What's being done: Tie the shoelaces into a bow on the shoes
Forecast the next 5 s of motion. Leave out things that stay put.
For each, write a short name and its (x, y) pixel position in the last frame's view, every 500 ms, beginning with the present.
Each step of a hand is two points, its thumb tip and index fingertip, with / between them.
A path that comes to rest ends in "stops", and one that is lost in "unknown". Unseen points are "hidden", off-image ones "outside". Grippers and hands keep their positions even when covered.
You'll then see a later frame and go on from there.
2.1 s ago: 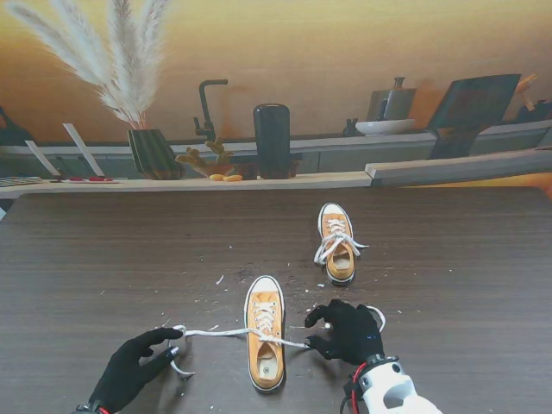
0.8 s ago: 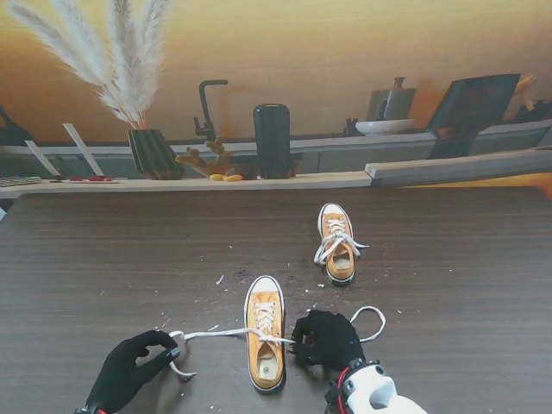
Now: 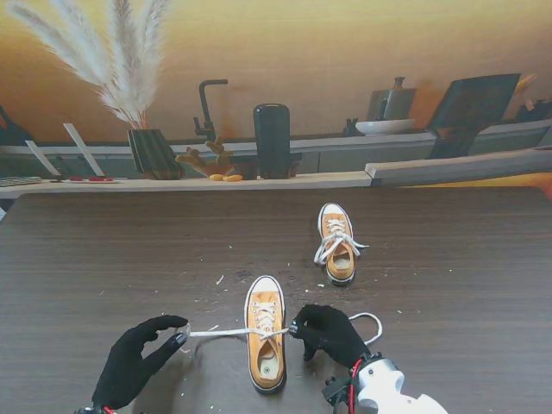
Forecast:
left robot hand: (184, 336)/(186, 323) (200, 325)/(195, 305) (229, 332)/(220, 304) (241, 337)/(232, 312) (247, 337)/(238, 314) (249, 337)/(239, 313) (242, 337)/(234, 316) (243, 334)/(239, 316) (244, 330)/(243, 316) (240, 322)/(235, 312) (239, 309)/(230, 306)
right robot hand: (292, 329)/(295, 323) (287, 331)/(290, 324) (286, 333)/(290, 325) (287, 333)/(290, 325) (288, 334)/(292, 326) (290, 334)/(293, 326) (290, 335)/(293, 327) (289, 336)/(293, 328) stops

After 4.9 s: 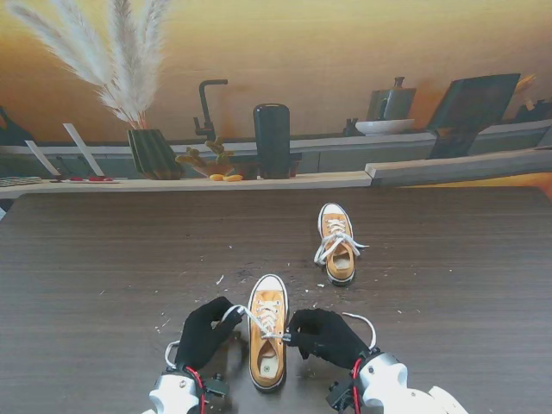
left robot hand: (241, 310)/(232, 306) (235, 304)/(223, 304) (229, 304)/(223, 294) (249, 315)/(246, 294) (286, 332)/(285, 302) (289, 331)/(287, 305) (284, 324)/(280, 307) (279, 318)/(274, 310) (278, 323)/(271, 314) (277, 328)/(268, 319) (275, 334)/(266, 324)
right robot hand: (285, 338)/(289, 330) (287, 336)/(292, 328) (295, 320)/(297, 313) (292, 315)/(293, 306) (284, 318)/(284, 304) (285, 326)/(287, 313) (288, 337)/(291, 325) (292, 347)/(296, 336) (290, 337)/(285, 316) (289, 329)/(278, 301) (285, 321)/(276, 294)

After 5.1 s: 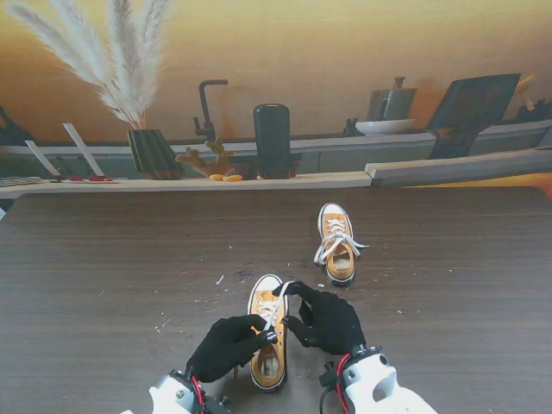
white shoelace: (271, 322) (270, 322) (269, 322) (268, 322) (267, 323) (266, 325) (260, 326) (261, 331) (262, 337) stops
left robot hand: (274, 336)/(266, 325) (277, 340)/(268, 329) (279, 345)/(270, 334) (275, 344)/(269, 330) (265, 338)/(266, 320) (240, 317)/(231, 299) (212, 311)/(204, 295) (209, 351)/(207, 335) (218, 387)/(221, 372) (234, 387)/(242, 385) (239, 361)/(254, 369)
right robot hand: (285, 319)/(275, 292) (280, 313)/(275, 294) (274, 311)/(274, 296) (271, 308)/(270, 300) (273, 303)/(267, 305) (280, 304)/(272, 306) (287, 308)/(278, 310) (289, 310)/(281, 311) (291, 310)/(282, 311) (290, 311)/(282, 312) (288, 314)/(281, 313)

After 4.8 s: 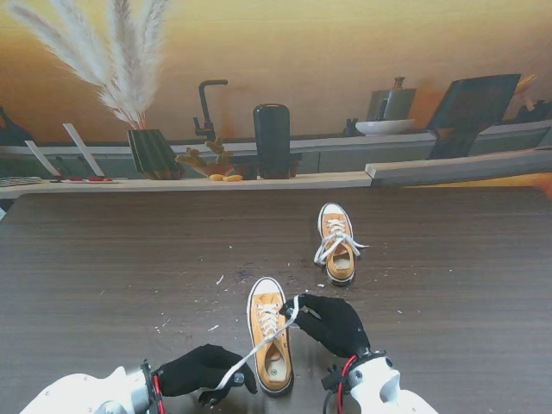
left robot hand: (241, 378)/(254, 390) (235, 332)/(254, 332) (248, 340)/(260, 320) (259, 346)/(266, 311) (261, 344)/(270, 311) (259, 346)/(272, 312) (259, 351)/(274, 312) (259, 356)/(274, 312) (258, 357)/(274, 313) (260, 353)/(272, 315) (265, 356)/(269, 318)
right robot hand: (290, 311)/(281, 312) (284, 319)/(279, 316) (275, 326)/(272, 320) (267, 334)/(265, 325) (259, 339)/(258, 330) (254, 343)/(257, 333) (256, 350)/(259, 335) (257, 356)/(260, 337) (256, 356)/(260, 337) (258, 351)/(263, 336) (261, 345)/(266, 334)

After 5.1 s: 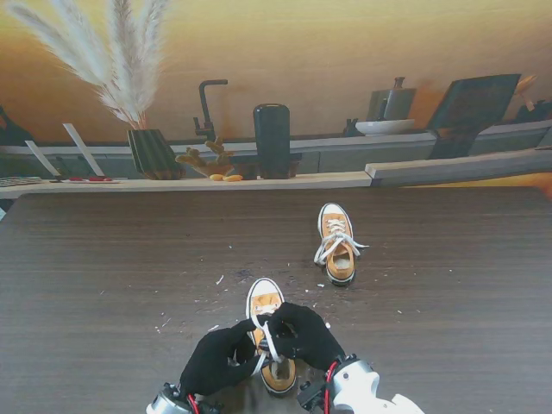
left robot hand: (266, 357)/(268, 319) (267, 348)/(268, 320) (268, 350)/(267, 323) (266, 348)/(265, 323) (264, 345)/(264, 322) (262, 342)/(263, 321) (259, 342)/(257, 327) (254, 342)/(254, 326) (256, 341)/(260, 322) (258, 340)/(261, 324) (255, 341)/(257, 328)
right robot hand: (261, 344)/(267, 334) (263, 344)/(267, 334) (262, 349)/(267, 336) (262, 351)/(267, 336) (261, 352)/(268, 335) (260, 354)/(268, 335) (260, 354)/(266, 336) (258, 356)/(264, 337) stops

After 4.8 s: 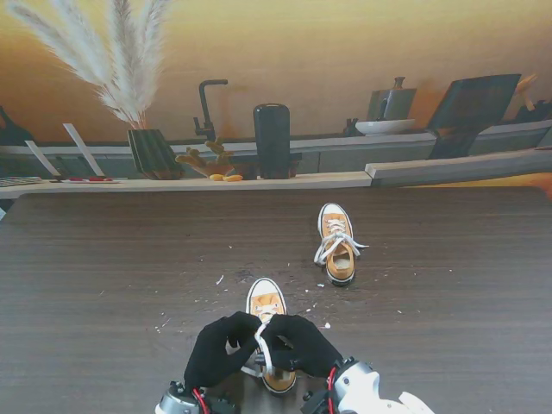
left robot hand: (258, 340)/(260, 326) (251, 343)/(254, 330) (245, 346)/(248, 336) (239, 349)/(241, 341) (231, 350)/(234, 342) (223, 349)/(225, 340) (219, 354)/(222, 344) (216, 355)/(218, 345) (210, 359)/(212, 348) (205, 361)/(208, 350) (200, 355)/(196, 326)
right robot hand: (256, 359)/(262, 339) (258, 357)/(264, 342) (265, 351)/(268, 339) (272, 339)/(274, 331) (275, 331)/(280, 323) (285, 326)/(290, 318) (302, 326)/(310, 319) (313, 323)/(322, 316) (321, 323)/(329, 317) (327, 323)/(335, 317) (332, 315)/(341, 302)

